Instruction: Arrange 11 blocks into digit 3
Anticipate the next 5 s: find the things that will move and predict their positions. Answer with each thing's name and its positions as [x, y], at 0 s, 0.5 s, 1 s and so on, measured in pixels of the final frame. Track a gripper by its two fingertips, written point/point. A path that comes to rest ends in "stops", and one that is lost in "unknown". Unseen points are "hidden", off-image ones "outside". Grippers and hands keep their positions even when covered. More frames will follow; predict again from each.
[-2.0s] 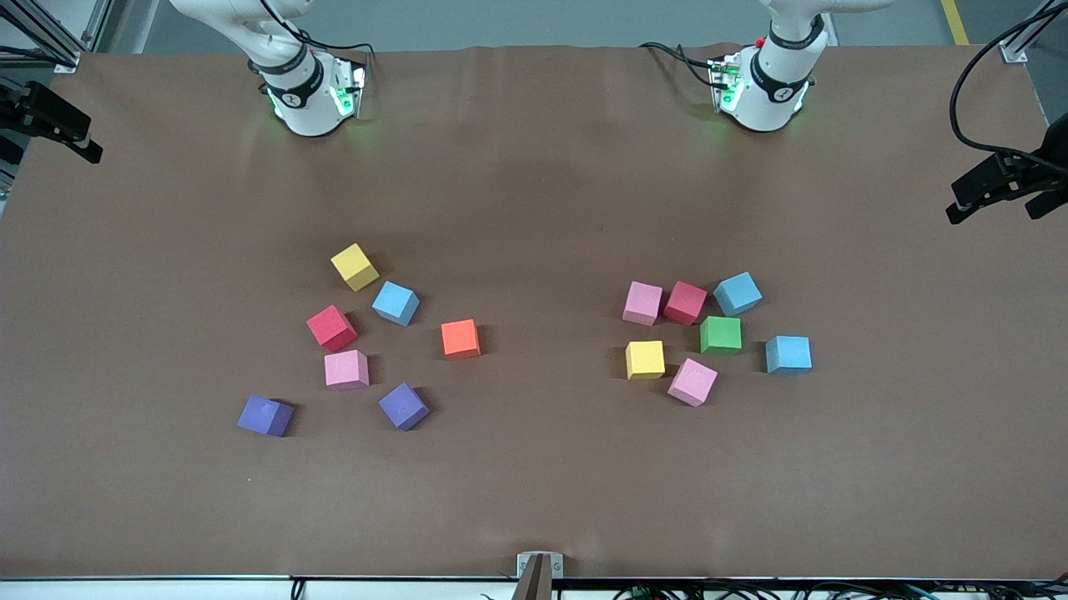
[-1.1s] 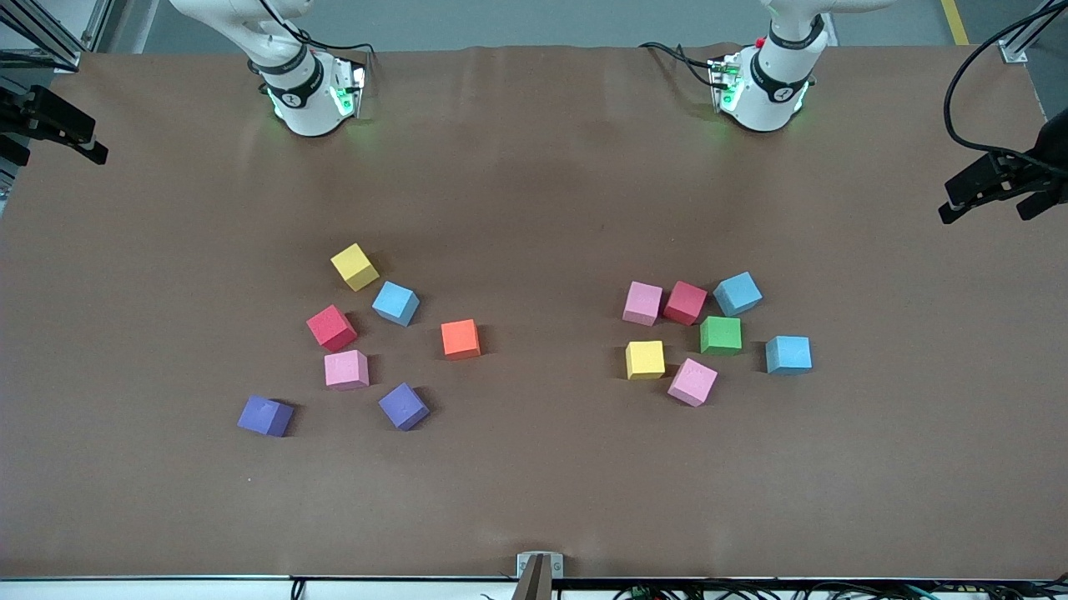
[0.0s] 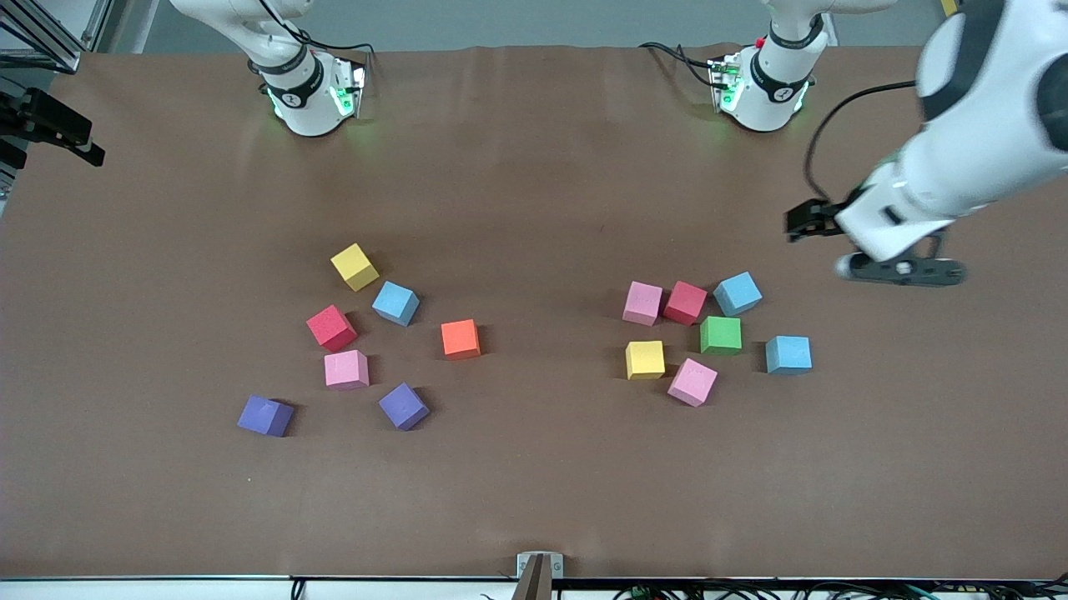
pink block: [643, 303] [643, 303] hidden hidden [643, 303] [643, 303] [624, 288] [585, 255] [546, 232] [527, 228] [527, 228]
robot's left gripper: [794, 238]/[857, 243] [659, 273]/[711, 276] [626, 290]/[673, 297] [618, 300]/[662, 309] [617, 301]/[660, 310] [619, 298]/[657, 307] [623, 300]/[647, 305] [570, 259]/[595, 262] [526, 222]/[550, 222] [517, 229]/[540, 228] [516, 229]/[539, 229]
robot's right gripper: [28, 163]/[101, 160] [29, 163]/[102, 160] [30, 163]/[103, 160] [30, 162]/[103, 159] [30, 162]/[103, 159] [29, 166]/[102, 163] [38, 221]/[106, 221] [88, 274]/[148, 278] [190, 270]/[246, 288] [281, 281]/[331, 306] [328, 300]/[373, 327]

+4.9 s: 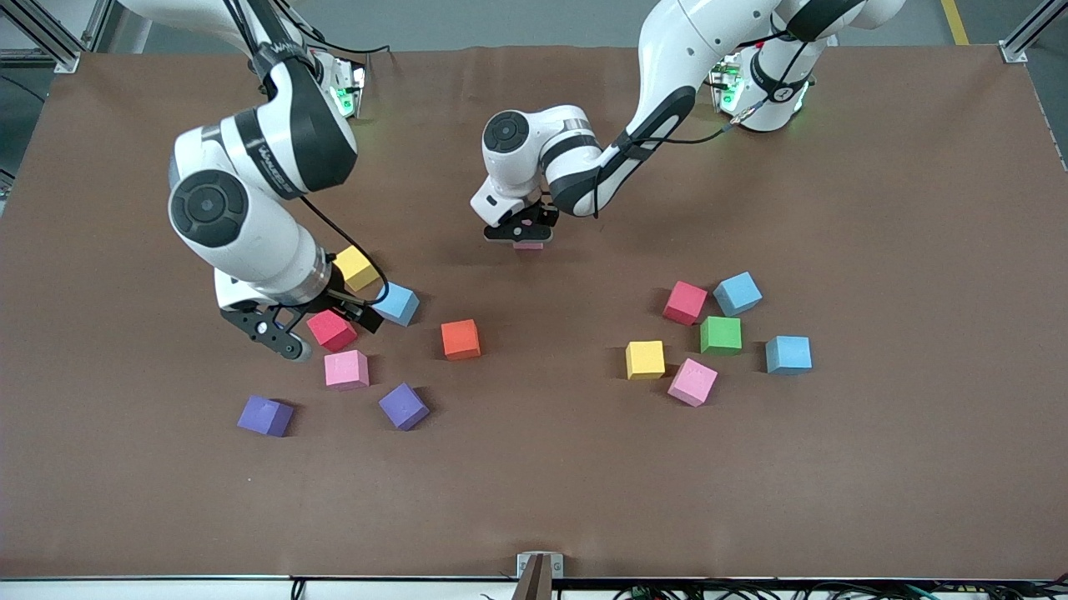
pink block: [345, 370] [345, 370] [345, 370] [345, 370] [345, 370] [345, 370] [345, 370] [345, 370] [344, 370] [332, 360] [317, 309]
yellow block: [644, 360] [644, 360] [644, 360] [644, 360] [644, 360] [644, 360] [644, 360] [644, 360] [644, 360] [644, 360] [610, 334]
robot's left gripper: [516, 229]/[539, 229] [512, 232]/[547, 232] [517, 225]/[562, 226] [599, 276]/[649, 273] [631, 333]/[679, 327] [620, 354]/[666, 350] [626, 359]/[671, 356] [626, 363]/[671, 360] [627, 364]/[670, 362] [631, 364]/[659, 362] [597, 338]/[622, 331]
robot's right gripper: [326, 297]/[371, 324] [338, 308]/[382, 334] [294, 339]/[345, 349] [301, 378]/[349, 380] [308, 382]/[354, 382] [315, 378]/[359, 378] [318, 376]/[363, 375] [321, 376]/[362, 375] [329, 375]/[357, 375] [319, 361]/[346, 366] [299, 311]/[326, 325]

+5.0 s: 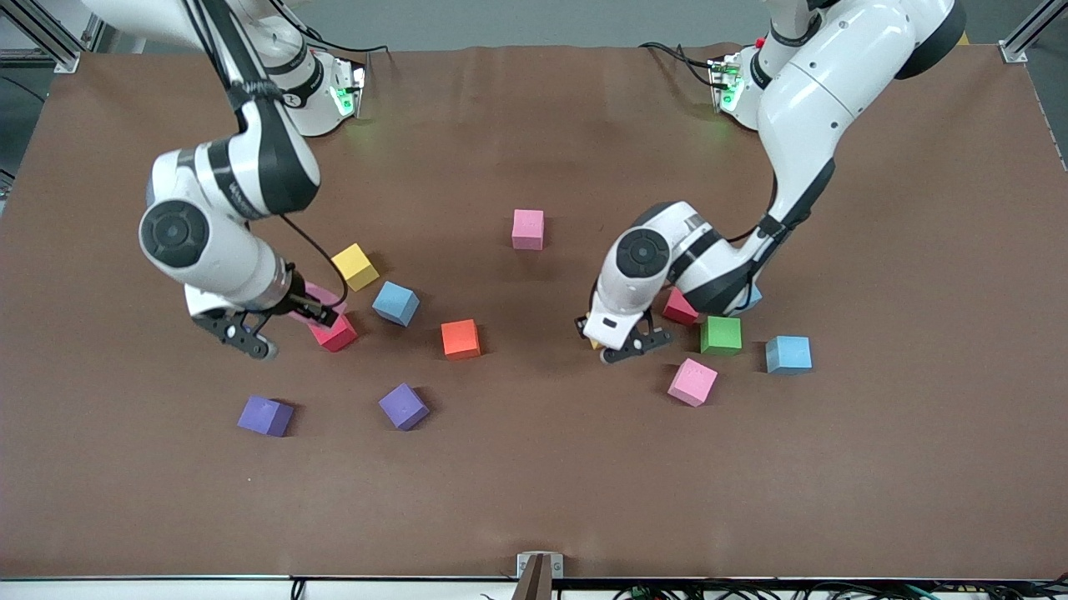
pink block: [315, 305] [342, 246] [372, 222] [420, 216] [456, 217] [475, 223] [490, 226] stops
yellow block: [607, 332] [587, 293] [578, 270] [569, 252] [561, 237] [557, 231] [560, 232] [567, 237] [570, 239] [566, 235] [562, 233]
robot's left gripper: [594, 334]/[618, 326] [581, 293]/[601, 278] [576, 279]/[589, 258] [574, 265]/[580, 242] [563, 247]/[567, 224] [560, 240]/[564, 218] [562, 241]/[565, 219] [574, 251]/[574, 228] [573, 250]/[574, 227] [569, 245]/[570, 222] [564, 244]/[564, 221]
robot's right gripper: [300, 305]/[327, 319] [322, 237]/[341, 259] [349, 210]/[359, 235] [410, 202]/[414, 226] [454, 205]/[455, 228] [467, 212]/[467, 235] [485, 214]/[485, 236] [492, 220]/[491, 242] stops

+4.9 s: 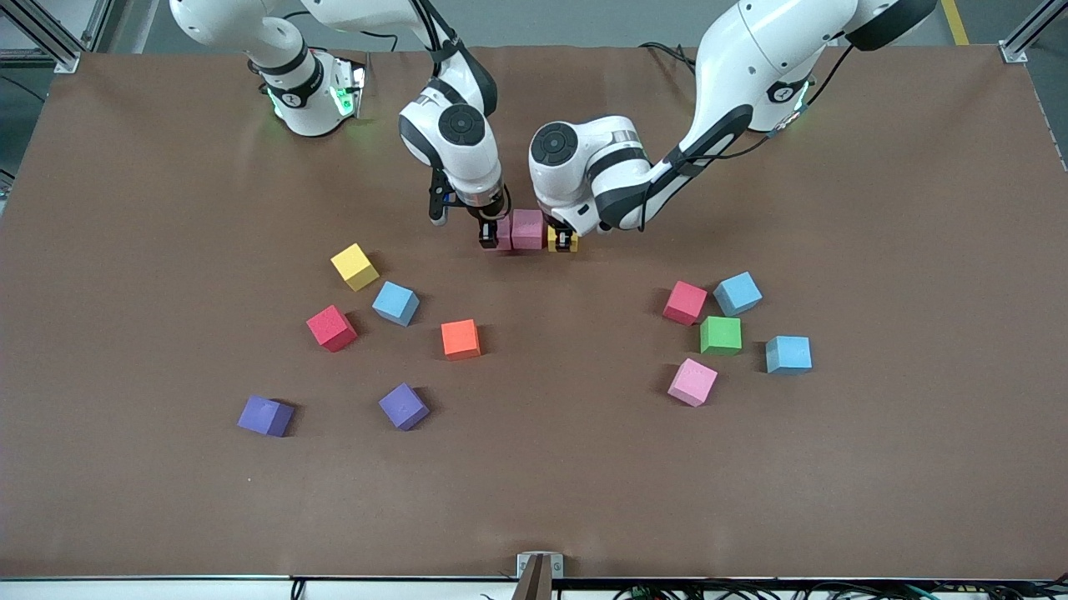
robot's left gripper: [565, 244]/[566, 221] [562, 244]/[563, 221] [561, 244]/[561, 222] [561, 246]/[562, 219] [570, 252]/[572, 214] [560, 230]/[563, 189] [584, 217]/[597, 173] [614, 220]/[652, 186] [633, 247]/[682, 227] [635, 258]/[687, 247] [664, 297]/[719, 291]
robot's right gripper: [493, 220]/[493, 243] [494, 220]/[494, 242] [496, 218]/[496, 240] [497, 217]/[496, 240] [497, 217]/[496, 240] [497, 217]/[496, 240] [495, 209]/[495, 245] [490, 204]/[492, 241] [487, 201]/[490, 239] [484, 202]/[488, 241] [463, 209]/[470, 250]

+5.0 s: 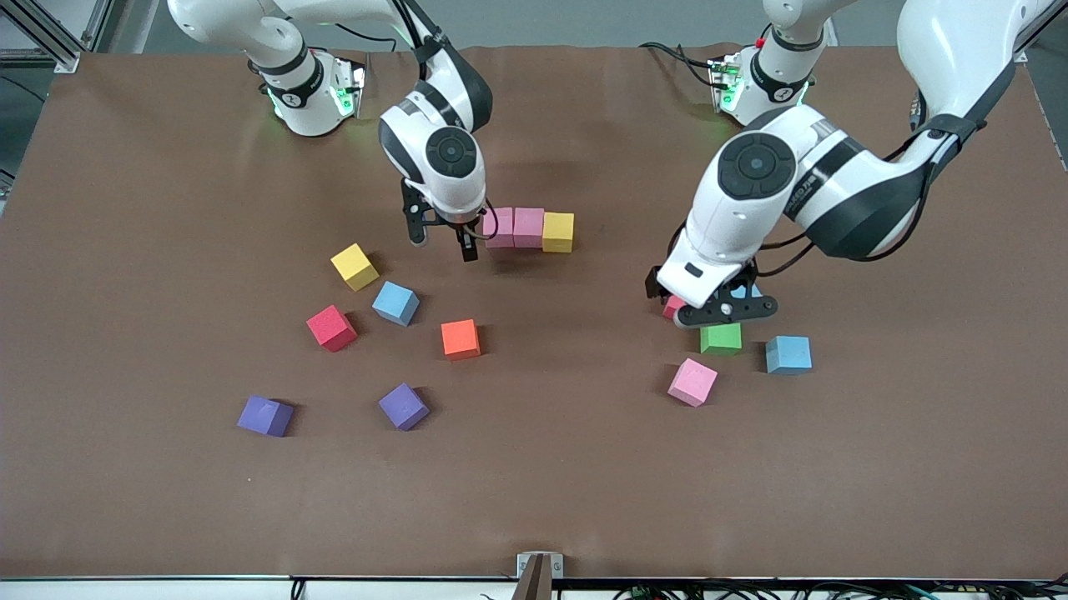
yellow block: [354, 267] [354, 267] [354, 267] [354, 267] [354, 267] [354, 267] [353, 265] [355, 262] [370, 258] [373, 254] [400, 253]
robot's left gripper: [664, 299]/[719, 293] [677, 317]/[733, 312] [724, 325]/[782, 323] [750, 332]/[808, 333] [751, 329]/[808, 330] [743, 315]/[801, 316] [728, 334]/[784, 336] [698, 352]/[751, 357] [675, 366]/[725, 374] [672, 371]/[720, 384] [667, 370]/[713, 385]
robot's right gripper: [460, 210]/[468, 251] [419, 234]/[435, 274] [350, 243]/[378, 276] [331, 246]/[364, 270] [321, 253]/[353, 275] [327, 255]/[357, 278] [333, 259]/[355, 277] [337, 261]/[354, 276] [359, 259]/[379, 270] [352, 255]/[377, 259] [377, 258]/[405, 257]

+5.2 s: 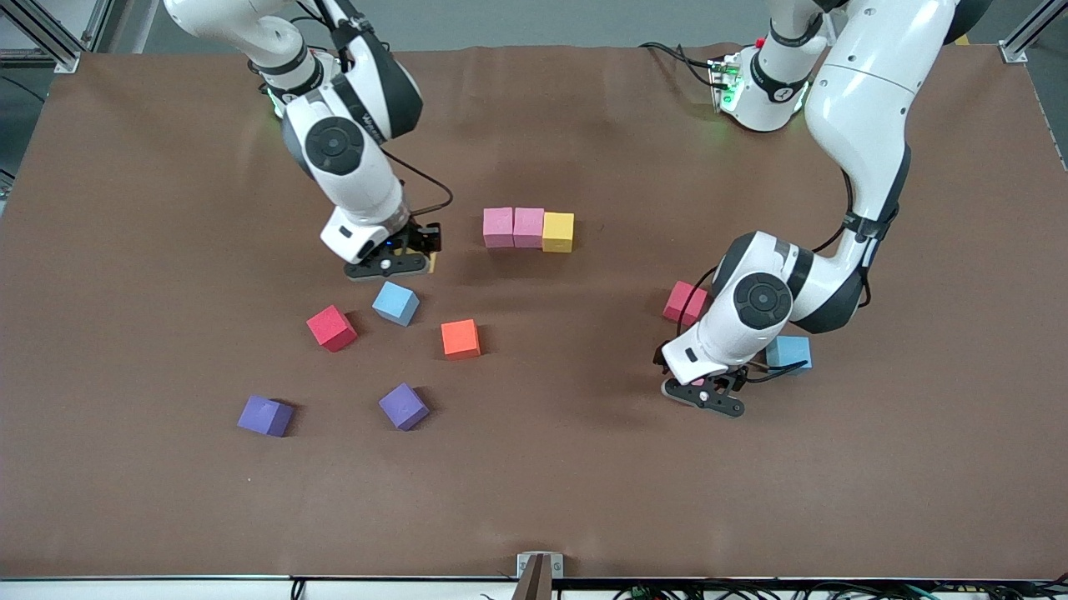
yellow block: [417, 253] [484, 262] [498, 268] [504, 267] [505, 266] [502, 265] stops
robot's right gripper: [397, 260]/[425, 256] [461, 272]/[487, 266] [477, 281]/[502, 275] [483, 277]/[507, 271] [482, 276]/[506, 270] [482, 272]/[506, 268] stops

